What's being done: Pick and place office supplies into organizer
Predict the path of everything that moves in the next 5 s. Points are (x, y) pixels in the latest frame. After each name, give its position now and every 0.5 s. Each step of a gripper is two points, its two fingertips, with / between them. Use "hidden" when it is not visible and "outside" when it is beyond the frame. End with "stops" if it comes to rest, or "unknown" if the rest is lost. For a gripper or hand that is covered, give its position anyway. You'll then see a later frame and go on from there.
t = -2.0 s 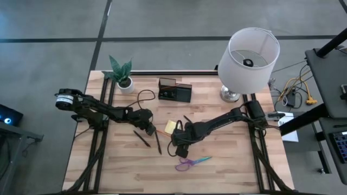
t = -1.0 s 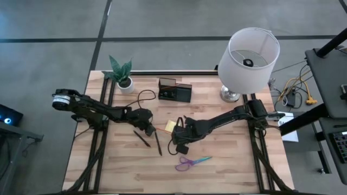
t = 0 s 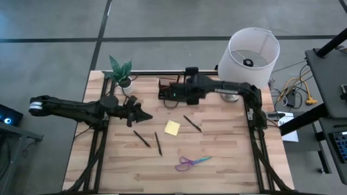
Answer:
robot's left gripper: (149, 116)/(149, 116) (129, 102)/(129, 102) (132, 101)/(132, 101) (126, 99)/(126, 99) (126, 98)/(126, 98) (119, 93)/(119, 93) (118, 97)/(118, 97) (125, 101)/(125, 101) (127, 101)/(127, 101) (131, 99)/(131, 99) (133, 99)/(133, 99)
robot's right gripper: (191, 83)/(191, 83) (191, 76)/(191, 75) (190, 74)/(189, 73) (186, 76)/(186, 76) (186, 79)/(185, 77) (184, 79)/(183, 73) (194, 117)/(196, 112) (196, 130)/(199, 126) (194, 129)/(197, 125) (192, 128)/(195, 124) (191, 124)/(194, 120)

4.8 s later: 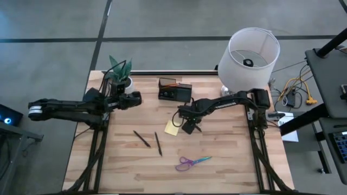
robot's left gripper: (132, 99)/(132, 99) (133, 99)/(133, 99) (134, 98)/(134, 98) (134, 98)/(134, 98) (134, 99)/(134, 99) (134, 99)/(134, 99) (134, 99)/(134, 99) (133, 99)/(133, 99) (133, 100)/(133, 100) (120, 100)/(120, 100) (116, 100)/(116, 100)
robot's right gripper: (191, 125)/(194, 121) (191, 126)/(194, 122) (191, 124)/(194, 120) (191, 127)/(195, 123) (191, 125)/(195, 121) (193, 124)/(195, 122) (194, 123)/(194, 123) (183, 115)/(183, 115) (181, 91)/(181, 91) (180, 81)/(180, 81) (176, 78)/(176, 77)

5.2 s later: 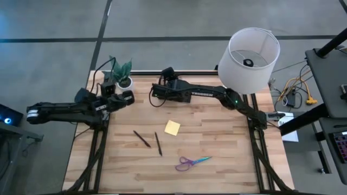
robot's left gripper: (120, 101)/(120, 101) (124, 106)/(124, 106) (125, 110)/(125, 110) (117, 109)/(117, 109) (120, 110)/(120, 110) (124, 110)/(124, 110) (125, 112)/(125, 112) (127, 116)/(127, 116) (142, 126)/(142, 126) (136, 131)/(136, 131) (138, 135)/(138, 135)
robot's right gripper: (175, 76)/(175, 76) (178, 80)/(178, 80) (177, 81)/(176, 79) (172, 81)/(170, 78) (158, 115)/(161, 112) (159, 138)/(163, 137) (156, 139)/(161, 136) (157, 133)/(161, 129) (177, 114)/(182, 110) stops

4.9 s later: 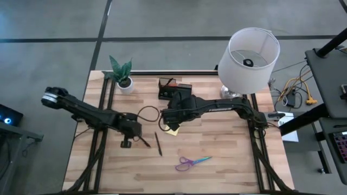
black pen: (142, 139) (142, 139) (142, 139) (142, 139) (143, 138) (146, 134) (152, 114) (157, 106) (160, 106) stops
robot's left gripper: (137, 137)/(137, 137) (140, 131)/(140, 133) (139, 133)/(138, 137) (139, 134)/(137, 137) (137, 138)/(137, 138) (141, 136)/(141, 136) (149, 119)/(149, 119) (155, 109)/(155, 110) stops
robot's right gripper: (178, 114)/(183, 109) (180, 112)/(184, 107) (181, 111)/(185, 106) (180, 109)/(183, 104) (180, 110)/(183, 104) (180, 106)/(184, 102) (184, 92)/(190, 89) (169, 107)/(174, 104) (166, 105)/(172, 102) (165, 104)/(171, 101) (164, 102)/(169, 99)

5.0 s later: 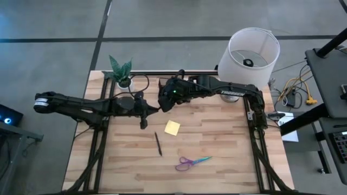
black pen: (162, 107) (162, 106) (162, 106) (162, 106) (161, 106) hidden hidden hidden hidden hidden (167, 86)
robot's left gripper: (156, 109)/(156, 109) (156, 109)/(156, 109) (156, 108)/(156, 108) (156, 108)/(156, 108) (155, 104)/(155, 105) (149, 100)/(153, 105) (150, 101)/(153, 106) (150, 101)/(153, 106) (150, 102)/(153, 107) (151, 108)/(153, 113) (149, 121)/(150, 126)
robot's right gripper: (164, 102)/(169, 99) (165, 102)/(168, 100) (165, 103)/(168, 101) (166, 102)/(166, 102) (168, 97)/(168, 96) (173, 82)/(174, 82) (170, 82)/(171, 82) (170, 80)/(171, 79) (169, 83)/(172, 82) (166, 96)/(170, 92) (173, 125)/(175, 118)

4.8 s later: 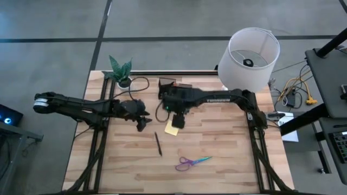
black pen: (158, 144) (158, 144) (158, 144) (158, 144) (160, 142) (165, 140) (166, 137) (162, 129) hidden hidden (143, 92)
robot's left gripper: (150, 114)/(151, 119) (145, 129)/(146, 133) (140, 137)/(139, 142) (141, 136)/(139, 140) (140, 136)/(138, 140) (135, 134)/(131, 138) (133, 133)/(129, 137) (130, 130)/(125, 134) (130, 126)/(126, 130) (132, 123)/(130, 127) (136, 114)/(135, 119)
robot's right gripper: (177, 117)/(178, 110) (166, 131)/(170, 127) (160, 137)/(164, 133) (156, 138)/(161, 133) (155, 138)/(158, 134) (159, 135)/(161, 132) (159, 135)/(159, 135) (153, 124)/(153, 123) (159, 92)/(159, 92) (149, 73)/(149, 73) (138, 80)/(138, 80)

